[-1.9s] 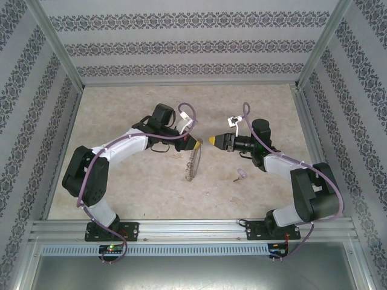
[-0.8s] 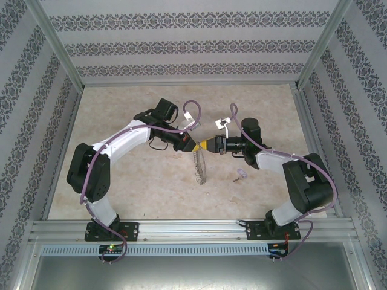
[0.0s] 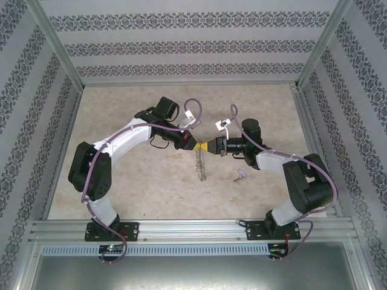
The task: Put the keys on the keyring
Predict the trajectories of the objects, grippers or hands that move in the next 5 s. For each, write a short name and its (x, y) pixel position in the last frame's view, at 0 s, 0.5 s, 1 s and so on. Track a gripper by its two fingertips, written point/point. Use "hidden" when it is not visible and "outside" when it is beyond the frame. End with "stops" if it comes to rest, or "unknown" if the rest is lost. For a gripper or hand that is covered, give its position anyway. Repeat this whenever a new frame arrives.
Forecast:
metal plate with keyrings: (201, 161) (200, 161) (200, 158) (198, 152) (198, 152) (200, 147) (203, 142) (204, 139) (204, 138) (201, 141) (197, 143)
robot's left gripper: (199, 147)/(199, 147) (196, 143)/(199, 148) (192, 135)/(195, 138) (194, 141)/(196, 143) (198, 135)/(199, 136) (200, 134)/(201, 135) (201, 134)/(201, 134) (201, 132)/(201, 132) (201, 130)/(201, 130) (198, 133)/(198, 133) (194, 137)/(194, 137)
robot's right gripper: (201, 146)/(201, 146) (202, 145)/(202, 145) (201, 144)/(201, 144) (202, 139)/(202, 139) (202, 137)/(202, 137) (203, 134)/(203, 134) (203, 132)/(203, 132) (204, 131)/(204, 131) (204, 129)/(204, 129) (218, 121)/(221, 122) (232, 148)/(240, 151)

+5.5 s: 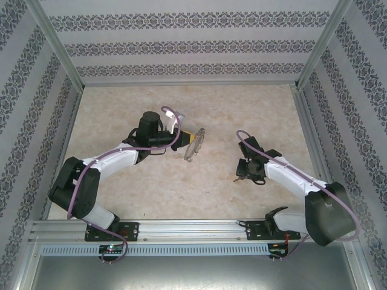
key with purple tag: (241, 175) (241, 176) (240, 175) (239, 174) (238, 173) (238, 172) (239, 172) (239, 172) (237, 159) (225, 146) (214, 142)
robot's right gripper: (241, 172)/(249, 174) (241, 174)/(247, 176) (243, 174)/(244, 174) (243, 167)/(243, 167) (237, 164)/(243, 166) (240, 169)/(245, 171) (240, 169)/(243, 170) (241, 170)/(242, 171) (239, 157)/(239, 157) (225, 139)/(225, 139) (217, 137)/(217, 137)

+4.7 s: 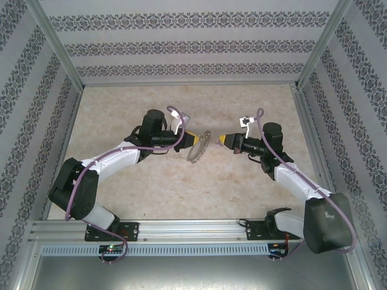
metal plate with keyrings: (199, 147) (201, 147) (200, 150) (200, 150) (201, 150) (201, 151) (201, 152) (200, 152) (200, 153) (199, 158) (201, 169)
key with purple tag: (219, 143) (210, 141) (207, 143) (208, 143) (209, 143) (209, 143) (207, 144) (205, 144) (204, 145) (206, 146) (218, 146)
robot's right gripper: (220, 137)/(220, 137) (213, 137)/(213, 137) (207, 136)/(207, 136) (205, 139)/(206, 139) (206, 139)/(206, 139) (214, 137)/(214, 137) (209, 139)/(209, 139) (204, 139)/(204, 139) (204, 137)/(204, 137) (208, 137)/(208, 137) (215, 139)/(215, 139)

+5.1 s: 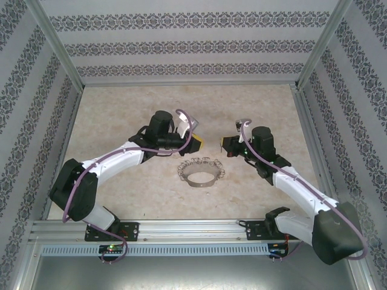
metal plate with keyrings: (201, 172) (201, 172) (201, 172) (195, 167) (190, 163) (190, 164) (190, 163) (190, 163) (190, 160) (189, 155) (189, 154)
key with purple tag: (221, 146) (228, 164) (226, 177) (217, 163) (213, 151) (224, 154) (227, 155) (228, 153) (229, 153) stops
robot's left gripper: (202, 142)/(204, 144) (209, 168)/(214, 174) (206, 156)/(214, 161) (189, 139)/(202, 144) (190, 144)/(204, 151) (200, 155)/(209, 154) (204, 161)/(210, 161) (202, 161)/(208, 161) (204, 160)/(206, 160) (206, 160)/(206, 160) (206, 157)/(206, 157)
robot's right gripper: (222, 139)/(222, 139) (238, 154)/(238, 154) (230, 173)/(230, 173) (217, 159)/(217, 159) (219, 141)/(219, 141) (229, 149)/(229, 149) (231, 149)/(231, 149) (231, 147)/(231, 147) stops

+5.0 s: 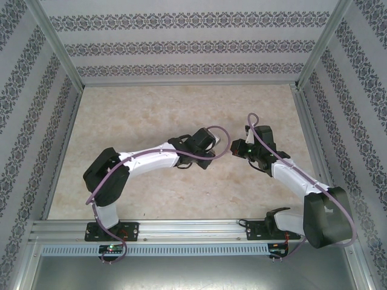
metal plate with keyrings: (189, 153) (191, 154) (193, 155) (193, 156) (192, 156) (192, 160) (191, 165) (190, 169) (188, 173) (188, 173) (192, 161)
key with purple tag: (232, 152) (230, 153) (229, 153) (220, 160) (210, 167) (207, 159) (212, 151) (224, 150) (236, 149) (234, 146) (237, 150)
robot's left gripper: (207, 156)/(207, 156) (200, 165)/(200, 166) (201, 165)/(202, 165) (194, 143)/(206, 144) (191, 135)/(202, 138) (186, 141)/(196, 143) (174, 159)/(185, 159) (174, 149)/(186, 149) (198, 159)/(210, 159) (208, 158)/(219, 158) (198, 139)/(209, 137)
robot's right gripper: (232, 146)/(232, 146) (232, 146)/(232, 146) (232, 148)/(232, 148) (224, 152)/(224, 152) (213, 162)/(213, 162) (211, 155)/(211, 155) (206, 141)/(206, 141) (214, 132)/(214, 132) (237, 144)/(237, 144) (239, 141)/(239, 141) (238, 145)/(238, 145)

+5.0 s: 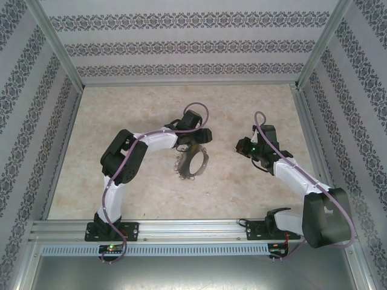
key with purple tag: (237, 150) (228, 155) (224, 155) (223, 154) (222, 153) stops
robot's left gripper: (198, 139)/(209, 138) (198, 134)/(209, 134) (198, 143)/(205, 146) (196, 147)/(199, 149) (199, 144)/(202, 147) (198, 143)/(202, 147) (195, 138)/(200, 142) (195, 134)/(200, 137) (195, 139)/(199, 142) stops
robot's right gripper: (238, 145)/(238, 145) (227, 154)/(227, 154) (226, 150)/(226, 150) (225, 149)/(225, 149) stops

